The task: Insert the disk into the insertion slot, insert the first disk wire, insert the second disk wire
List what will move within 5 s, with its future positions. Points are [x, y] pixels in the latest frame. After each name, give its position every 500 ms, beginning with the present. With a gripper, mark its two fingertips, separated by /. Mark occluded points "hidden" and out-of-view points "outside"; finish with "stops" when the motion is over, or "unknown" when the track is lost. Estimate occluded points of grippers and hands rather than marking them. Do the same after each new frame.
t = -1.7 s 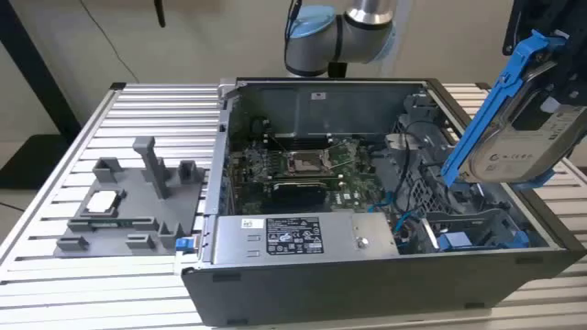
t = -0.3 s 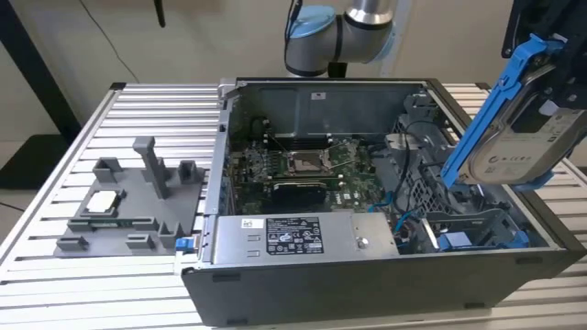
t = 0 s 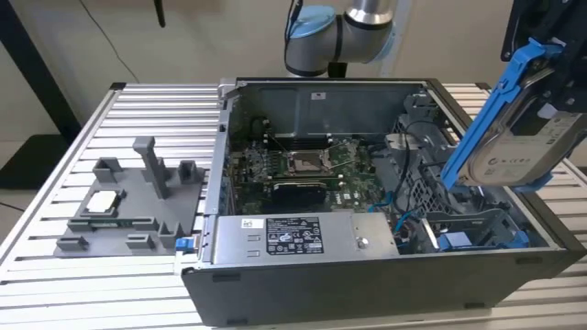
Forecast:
hard disk in blue caddy: [527, 125] [525, 131] [523, 136] [521, 141] [519, 145] [517, 149] [513, 155] [511, 158] [508, 162] [505, 167] [501, 173]
gripper: [506, 117]/[521, 131] [504, 122]/[518, 137] [502, 128]/[516, 143] [500, 133]/[514, 148] [498, 137]/[512, 152] [497, 141]/[510, 156] [495, 146]/[508, 161] [493, 150]/[505, 165] [490, 154]/[503, 169] [488, 158]/[501, 173] [487, 163]/[498, 178]

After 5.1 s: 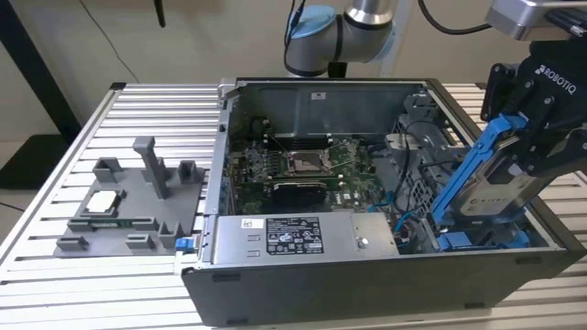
hard disk in blue caddy: [500, 174] [497, 178] [494, 182] [491, 187] [488, 191] [485, 195] [480, 205] [475, 215] [470, 224] [466, 232] [466, 232]
gripper: [486, 164]/[498, 179] [484, 168]/[495, 183] [481, 172]/[493, 187] [479, 175]/[490, 190] [476, 180]/[487, 195] [473, 185]/[483, 200] [469, 190]/[479, 205] [466, 194]/[476, 209] [465, 192]/[478, 212] [465, 187]/[482, 212] [470, 180]/[487, 205]

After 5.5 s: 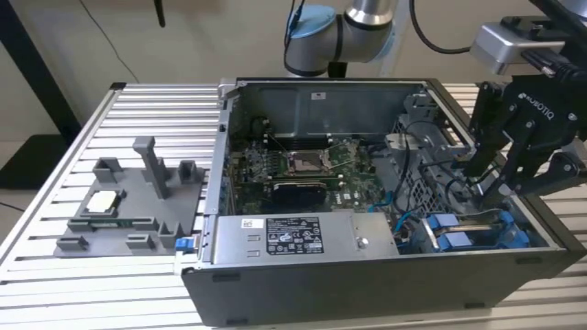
gripper: [473, 174]/[491, 199] [473, 174]/[491, 198] [469, 170]/[486, 193] [470, 161]/[487, 185] [465, 156]/[481, 179] [460, 155]/[475, 178] [457, 152]/[471, 175] [457, 152]/[471, 174] [457, 154]/[469, 174] [457, 155]/[467, 172] [458, 158]/[464, 169]

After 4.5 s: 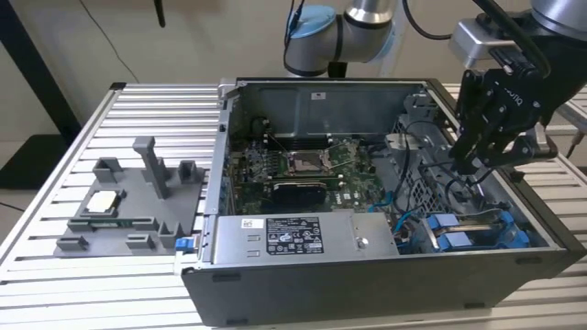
gripper: [457, 155]/[467, 172] [458, 158]/[464, 169] [460, 161]/[463, 166] [460, 161]/[463, 166] [460, 161]/[463, 166] [460, 162]/[463, 167] [461, 164]/[464, 170] [463, 168]/[466, 173] [465, 172]/[469, 177] stops

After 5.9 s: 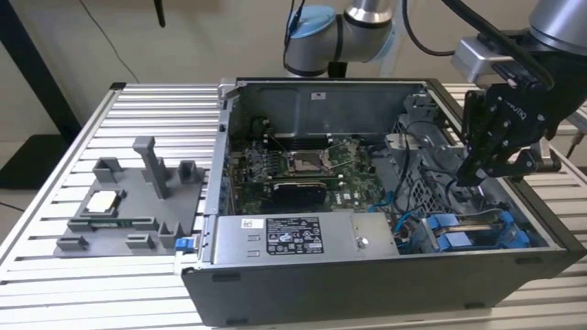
gripper: [466, 176]/[470, 182] [467, 179]/[471, 185] [469, 182]/[473, 188] [470, 185]/[474, 191] [471, 186]/[475, 192] [471, 187]/[475, 193] [471, 188]/[475, 194] [473, 189]/[477, 195] [476, 191]/[480, 197] [479, 193]/[483, 198] [481, 194]/[485, 200]

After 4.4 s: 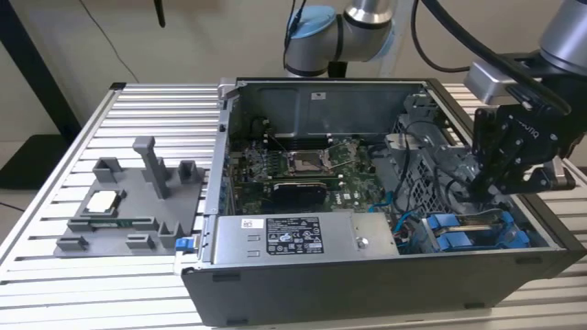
gripper: [478, 192]/[482, 198] [480, 194]/[484, 200] [481, 194]/[485, 200] [481, 195]/[485, 200] [482, 195]/[486, 201] [483, 196]/[487, 201] [485, 196]/[490, 202] stops

